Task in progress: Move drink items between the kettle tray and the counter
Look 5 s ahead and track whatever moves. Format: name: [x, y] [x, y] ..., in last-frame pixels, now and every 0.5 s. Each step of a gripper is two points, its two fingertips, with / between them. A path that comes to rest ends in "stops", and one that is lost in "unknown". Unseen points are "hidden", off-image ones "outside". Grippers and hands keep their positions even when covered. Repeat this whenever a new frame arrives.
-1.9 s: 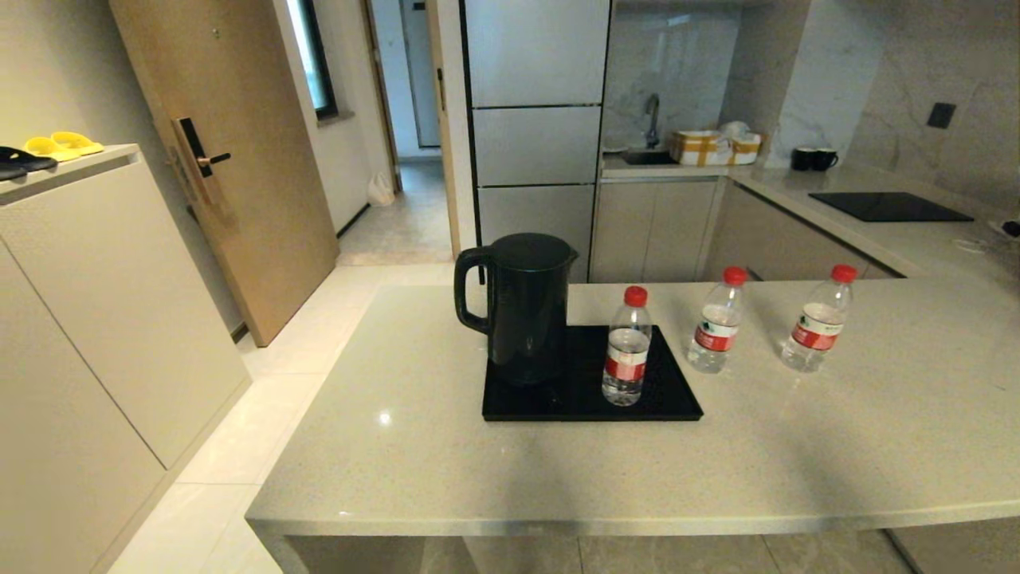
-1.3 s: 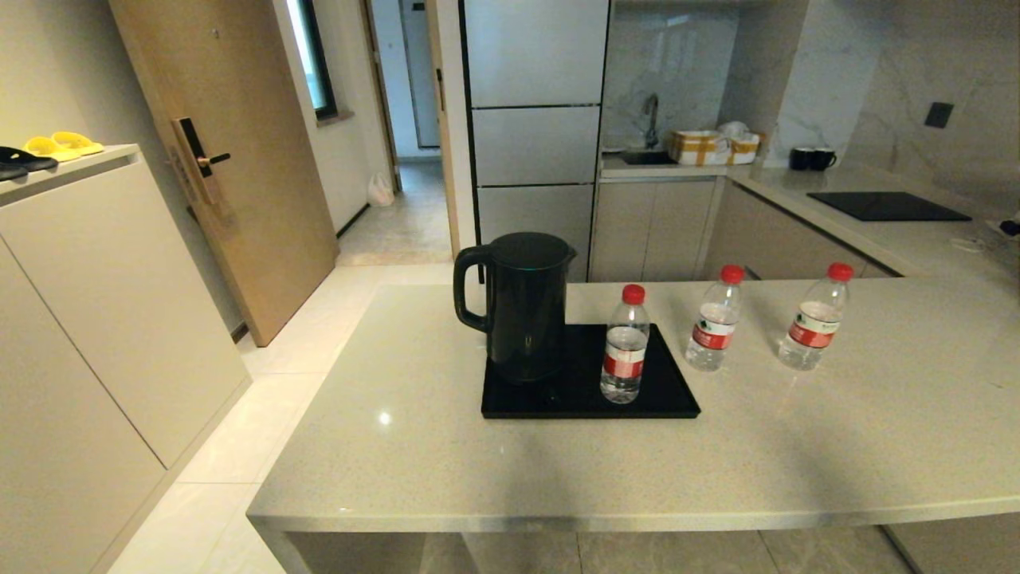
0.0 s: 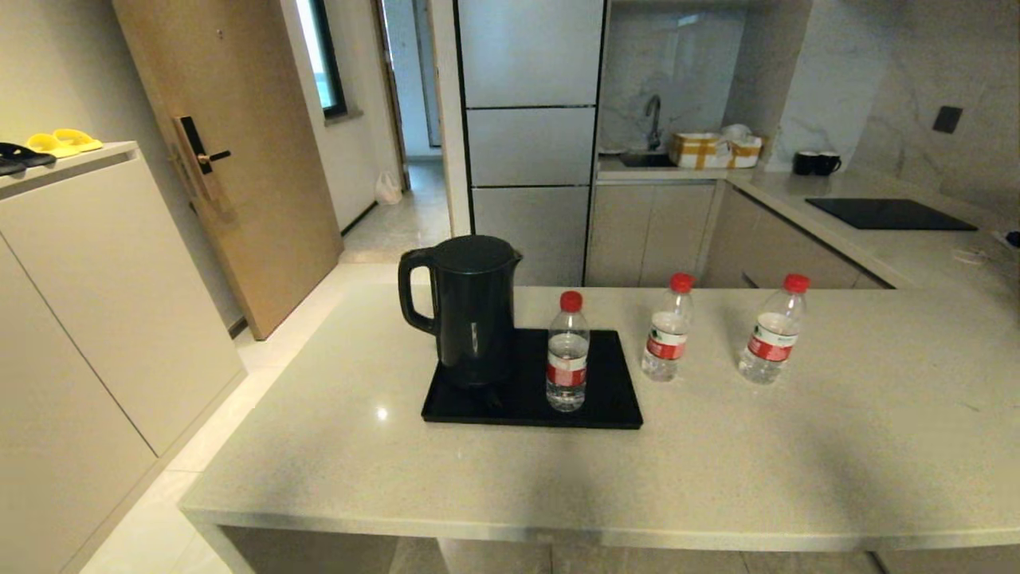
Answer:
clear water bottle with red cap: [773, 332] [735, 338] [695, 344] [653, 350] [641, 352] [638, 352] [635, 351] [553, 346] stops
clear water bottle with red cap: [567, 354] [520, 357] [472, 360] [426, 360] [410, 363] [408, 364] [405, 364] [314, 388] [309, 388] stops
robot's right gripper: outside outside outside outside outside outside outside outside outside outside [932, 398]/[934, 398]

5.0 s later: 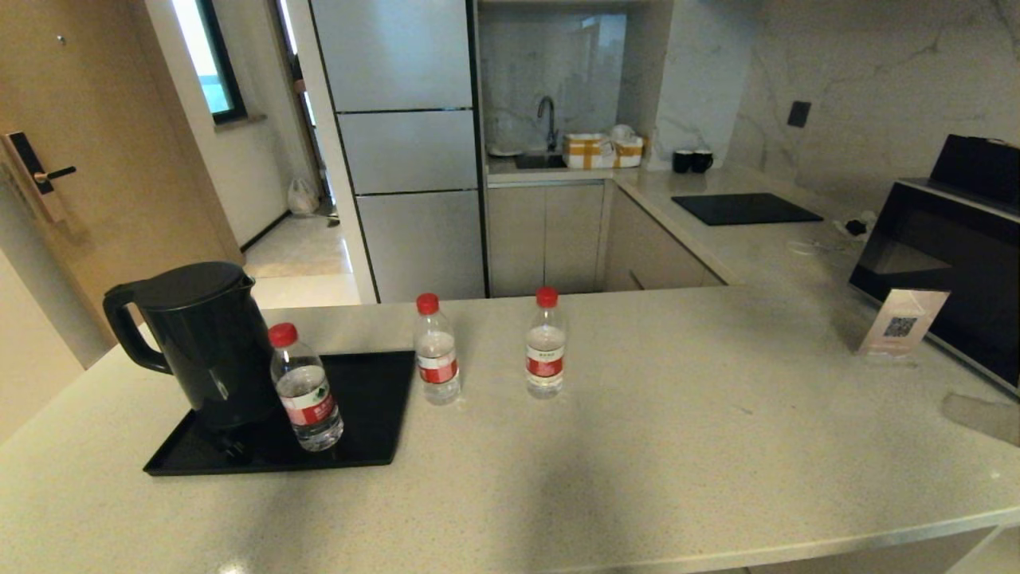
robot's right gripper: [932, 398]/[934, 398] [686, 388]/[687, 388] [613, 379]/[632, 372] [567, 384]/[605, 365] [536, 367]/[581, 345] [524, 362]/[570, 340] [519, 352]/[567, 331] [513, 355]/[561, 334] [509, 351]/[560, 331] [508, 347]/[561, 330] [518, 344]/[551, 333]

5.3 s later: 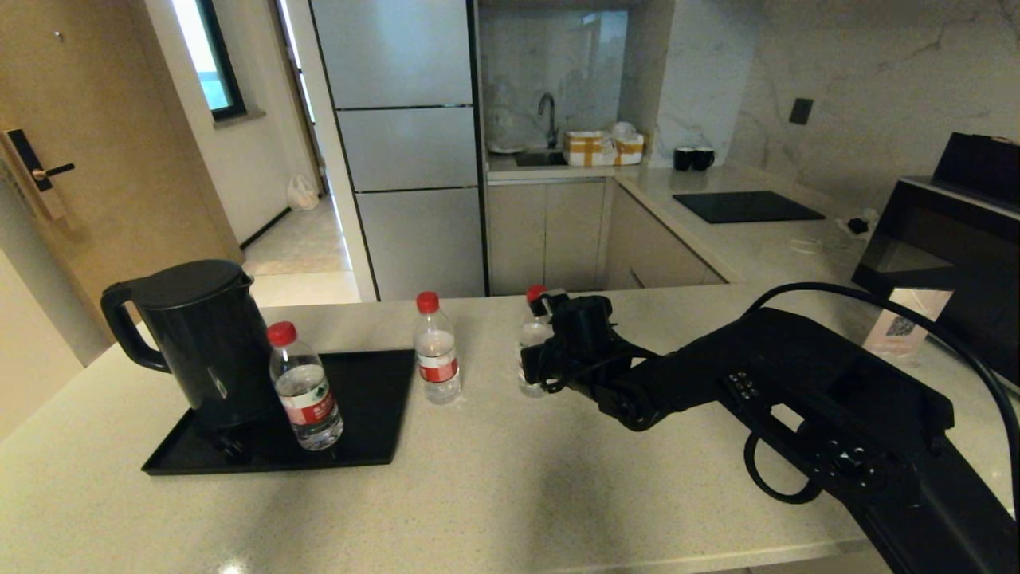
clear water bottle with red cap: [537, 343] [529, 343] [496, 361] [463, 379] [424, 390] [413, 397] [441, 401] [510, 421] [580, 410] [688, 370] [887, 361]
robot's right gripper: [522, 343]/[547, 335] [512, 345]/[538, 337] [475, 368]/[505, 352] [445, 384]/[478, 365] [394, 383]/[430, 363] [386, 403]/[422, 382] [413, 408]/[452, 386] [488, 432]/[525, 406] [550, 420]/[587, 396] [655, 349]/[693, 338] [814, 356]/[864, 351]

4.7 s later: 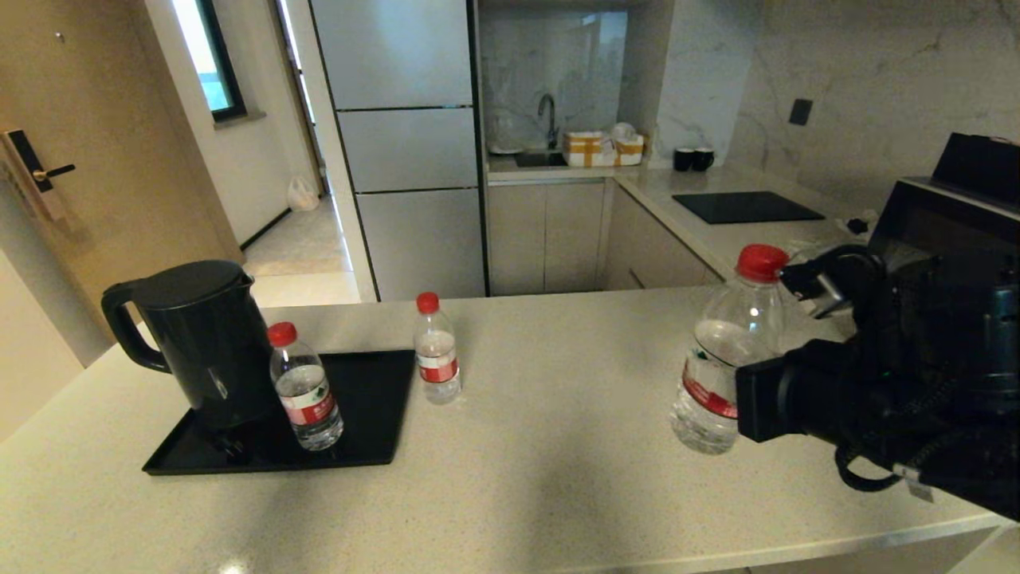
clear water bottle with red cap: [728, 354] [950, 364] hidden hidden hidden hidden hidden hidden hidden hidden hidden
clear water bottle with red cap: [304, 389] [304, 389] [304, 389] [304, 389] [304, 389] [308, 389] [327, 391] [369, 392] [422, 391] [474, 389] [502, 387]
robot's right gripper: [693, 359]/[733, 348] [927, 361]/[991, 360] outside outside outside stops

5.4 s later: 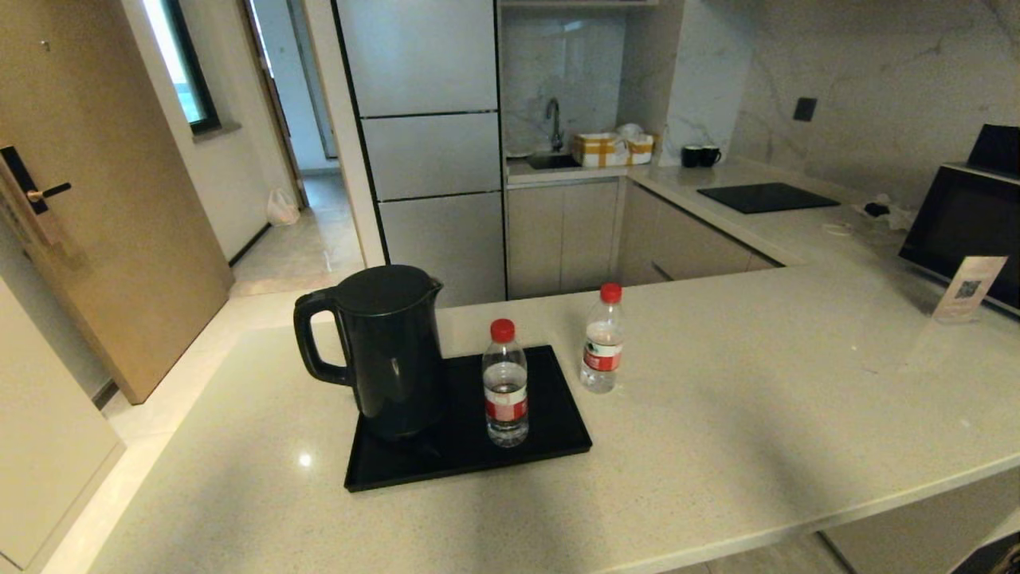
clear water bottle with red cap: hidden hidden hidden [1006, 500] [818, 395] [754, 369] [691, 343] [644, 326] [629, 326] [615, 327] [613, 328]
clear water bottle with red cap: [505, 386] [605, 387] [620, 387] [620, 387] [620, 387] [615, 386] [609, 384] [605, 383] stops
robot's right gripper: outside outside outside outside [782, 396]/[813, 389] [637, 333]/[663, 328] [622, 340]/[648, 335] [629, 323]/[654, 320] [610, 318]/[635, 315] [595, 330]/[620, 325] [589, 335]/[629, 326]

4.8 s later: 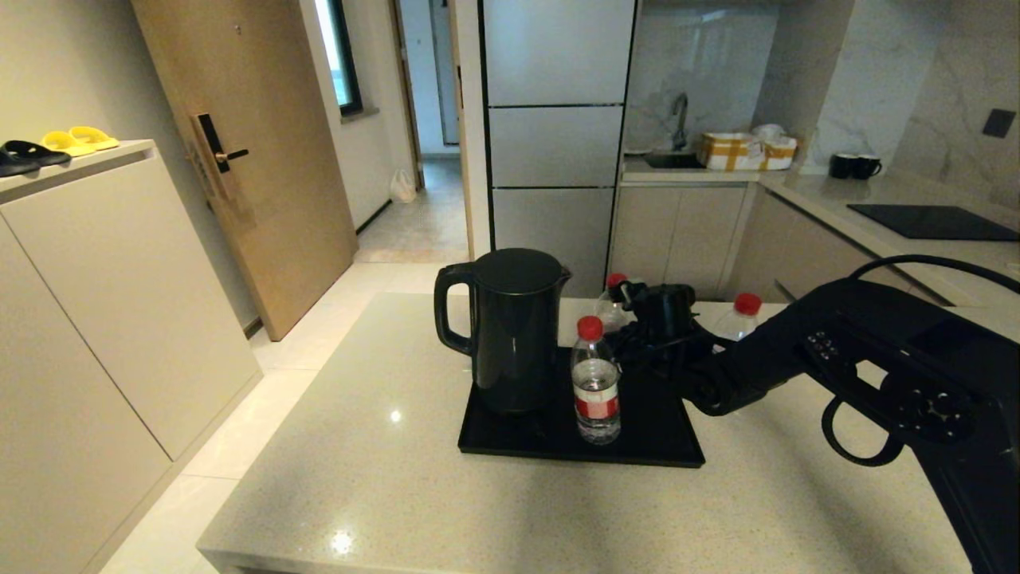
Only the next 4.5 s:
robot's right gripper: [592, 332]/[625, 325] [595, 337]/[641, 328] [604, 353]/[655, 343] [632, 366]/[687, 359] [703, 351]/[732, 350] [893, 379]/[896, 378] [987, 409]/[990, 409] [792, 360]/[832, 362] [708, 341]/[765, 344] [715, 332]/[784, 337]

